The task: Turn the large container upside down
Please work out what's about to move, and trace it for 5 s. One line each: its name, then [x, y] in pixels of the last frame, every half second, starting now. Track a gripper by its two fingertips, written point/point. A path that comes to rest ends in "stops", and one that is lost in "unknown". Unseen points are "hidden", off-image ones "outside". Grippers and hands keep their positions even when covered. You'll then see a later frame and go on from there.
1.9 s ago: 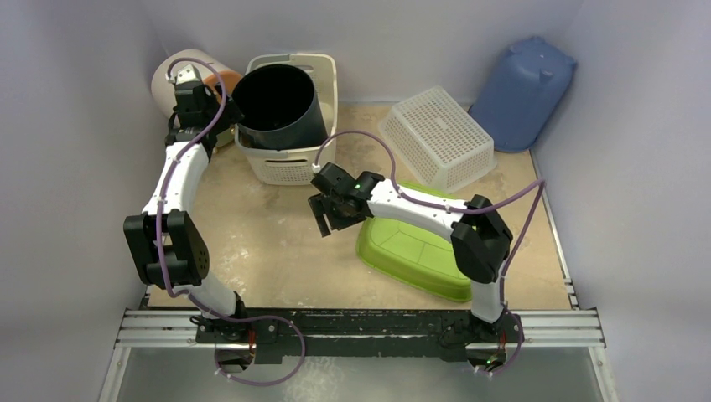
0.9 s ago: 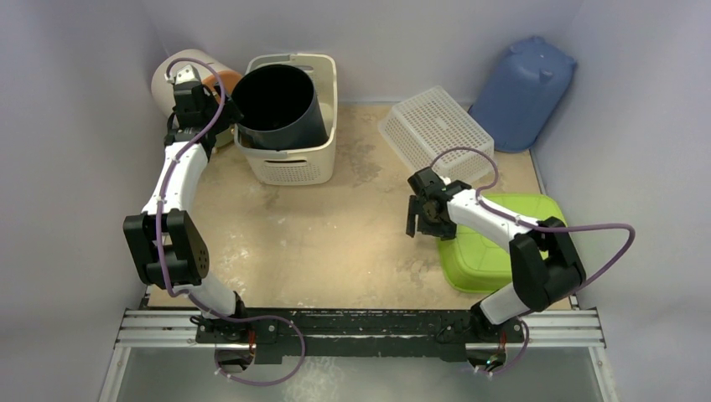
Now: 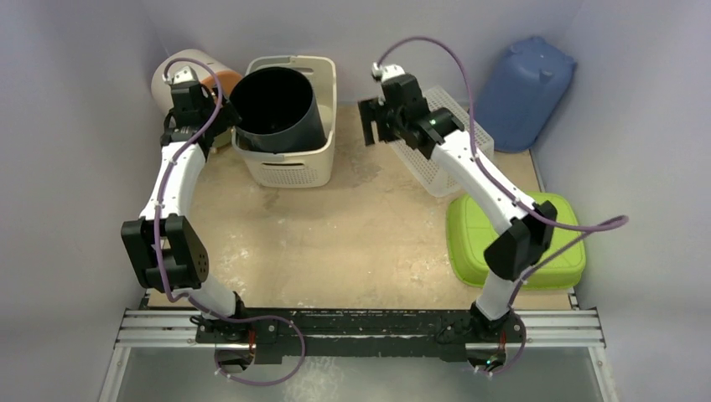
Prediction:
large dark blue bin: [278, 111] [283, 112] [283, 112] [283, 112] [283, 112] [283, 112] [284, 112] [287, 112] [286, 115] [289, 124] [293, 115]
cream laundry basket: [286, 122] [286, 123] [286, 123] [286, 123] [286, 123] [286, 123] [286, 123] [286, 123] [287, 126] [295, 137] [296, 138]
robot's left gripper: [208, 128]/[233, 114] [201, 112]/[227, 96] [200, 105]/[225, 88] [189, 124]/[216, 107] [195, 129]/[220, 112] [197, 128]/[223, 111] [198, 128]/[223, 111] [198, 130]/[223, 113] [192, 130]/[218, 112] stops
robot's right gripper: [368, 133]/[396, 126] [327, 106]/[351, 98] [316, 108]/[339, 102] [289, 121]/[312, 108] [279, 125]/[303, 106] [314, 103]/[343, 96] [307, 107]/[329, 103] [325, 96]/[325, 96] [323, 94]/[323, 94] [320, 88]/[320, 88] [325, 71]/[325, 71]

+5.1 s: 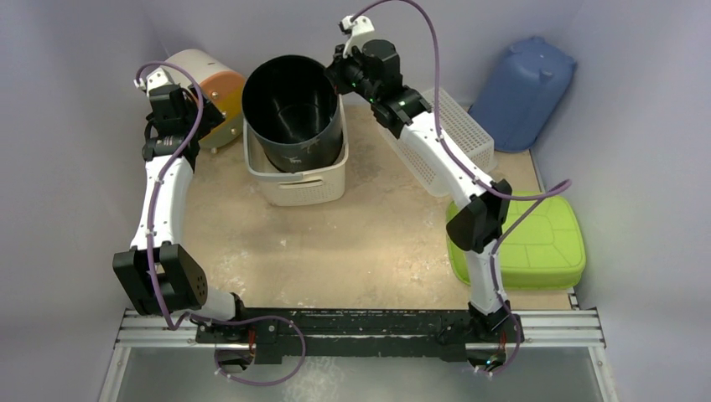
large dark blue bin: [293, 113] [340, 67] [388, 102] [428, 257] [356, 302] [326, 328] [327, 329] [329, 327] [331, 327] [331, 327] [327, 308]
cream laundry basket: [297, 138] [301, 138] [301, 138] [278, 139] stops
robot's left gripper: [190, 130]/[216, 112] [190, 130]/[216, 112] [191, 129]/[217, 112] [192, 129]/[217, 112] [193, 130]/[219, 112] [205, 137]/[228, 122] [209, 137]/[231, 122] [210, 138]/[232, 123] [211, 141]/[233, 126] stops
robot's right gripper: [328, 67]/[328, 67] [373, 14]/[373, 14] [416, 13]/[416, 13] [433, 30]/[433, 30] [395, 95]/[421, 91] [382, 119]/[410, 113] [370, 142]/[394, 133] [346, 203]/[365, 187] [334, 276]/[348, 253] [328, 282]/[344, 262] [317, 232]/[339, 221]

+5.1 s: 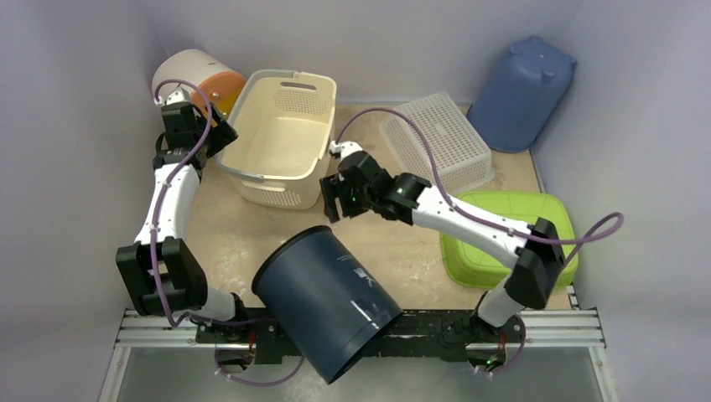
large dark blue bin: [325, 302] [351, 280] [389, 251] [402, 243] [413, 236] [413, 234] [420, 200] [423, 184] [423, 185] [423, 185] [414, 184]
robot's right gripper: [326, 211]/[349, 202] [346, 162]/[373, 154] [373, 199]/[400, 189] [397, 219]/[424, 212] [389, 217]/[417, 210] [371, 170]/[400, 164] [351, 146]/[376, 138] [348, 139]/[375, 128] [401, 114]/[437, 110] [446, 155]/[480, 159] [449, 186]/[482, 191]

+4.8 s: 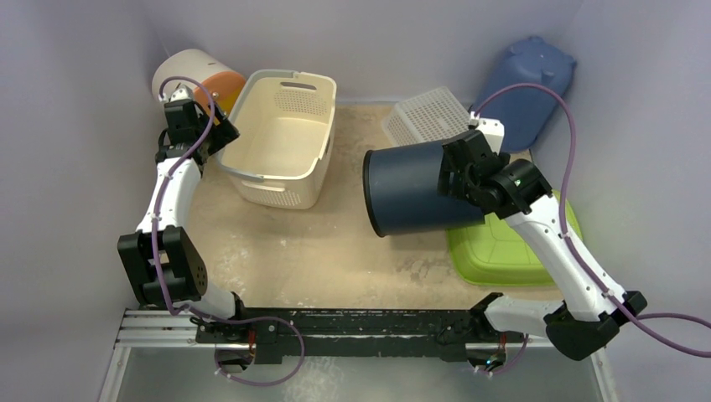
large dark blue bin: [423, 185] [396, 180] [393, 176] [390, 178] [383, 185] [382, 183] [388, 186] [367, 198] [340, 207] [334, 216] [345, 226]
robot's right gripper: [448, 183]/[481, 187] [444, 178]/[444, 178] [420, 175]/[422, 176] [432, 209]/[445, 217] [418, 206]/[430, 214] [395, 198]/[395, 198] [401, 199]/[401, 199] [388, 201]/[388, 201] [372, 213]/[372, 213] [355, 232]/[355, 232] [389, 237]/[389, 237]

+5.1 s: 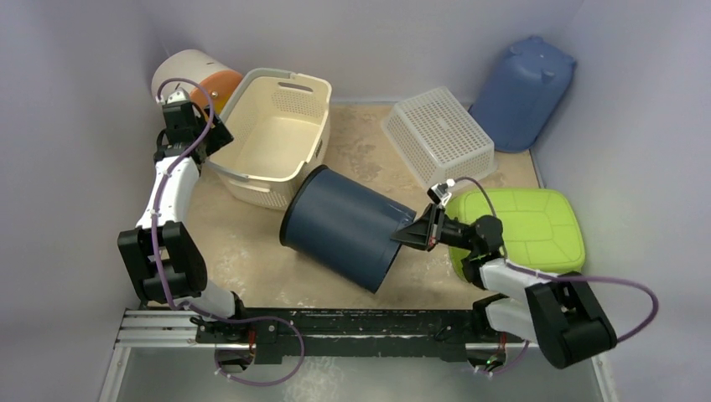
large dark blue bin: [347, 228] [354, 222] [362, 218] [370, 214] [371, 213] [374, 211] [377, 206] [379, 202] [381, 200] [385, 196] [389, 193]
cream laundry basket: [271, 139] [278, 136] [287, 133] [295, 130] stops
robot's left gripper: [207, 148]/[230, 134] [226, 140]/[241, 132] [241, 132]/[262, 124] [261, 132]/[268, 128] [311, 175]/[315, 174] [327, 173]/[331, 172] [355, 166]/[359, 165] [320, 163]/[341, 160] [334, 169]/[341, 168] [344, 158]/[346, 158] [353, 158]/[354, 158]
robot's right gripper: [390, 235]/[390, 235] [408, 232]/[408, 232] [409, 237]/[409, 237] [409, 239]/[409, 239] [410, 236]/[410, 236] [412, 236]/[412, 236] [412, 232]/[412, 232] stops

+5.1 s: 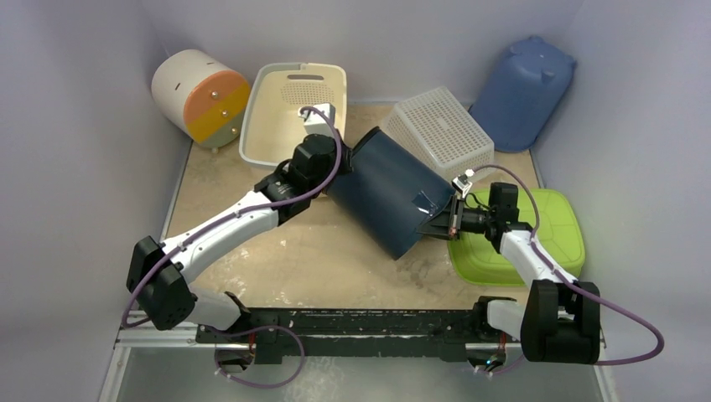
large dark blue bin: [390, 192] [389, 181] [394, 177] [392, 177] [391, 178] [391, 177] [394, 177] [400, 168] [397, 177] [394, 186] [394, 187]
robot's left gripper: [356, 155]/[358, 155] [419, 204]/[420, 204] [346, 170]/[365, 170] [342, 142]/[364, 144] [344, 127]/[365, 130] [366, 127]/[372, 127] [374, 126]/[380, 127] [398, 122]/[404, 123] [433, 181]/[439, 184] [418, 172]/[436, 181] [361, 114]/[385, 120]
robot's right gripper: [415, 232]/[415, 232] [413, 219]/[413, 219] [414, 217]/[414, 217] [414, 218]/[414, 218] [413, 219]/[413, 219] [412, 220]/[412, 220] [415, 221]/[415, 221] [418, 227]/[419, 228] [430, 235]/[432, 237] [440, 223]/[443, 225] [461, 161]/[472, 165]

